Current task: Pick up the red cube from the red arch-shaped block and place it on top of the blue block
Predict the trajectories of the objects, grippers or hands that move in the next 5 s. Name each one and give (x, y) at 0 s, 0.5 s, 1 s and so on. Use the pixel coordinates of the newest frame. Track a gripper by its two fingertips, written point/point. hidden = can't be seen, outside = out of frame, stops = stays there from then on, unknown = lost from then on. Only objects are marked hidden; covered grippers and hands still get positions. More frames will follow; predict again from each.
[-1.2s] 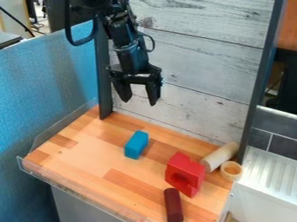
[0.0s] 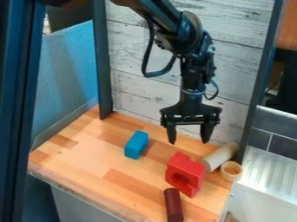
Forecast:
red block: (186, 171) (186, 171) (186, 171) (186, 171) (186, 171) (186, 171) (187, 171) (179, 153) (150, 132) (140, 131) (135, 131)
black robot gripper: (172, 144)/(205, 143) (183, 165)/(213, 159) (188, 177)/(215, 164) (188, 179)/(213, 163) (187, 179)/(210, 162) (186, 180)/(207, 163) (181, 186)/(200, 167) (171, 161)/(190, 147) (142, 143)/(163, 136) (132, 140)/(153, 139) (127, 137)/(147, 140)

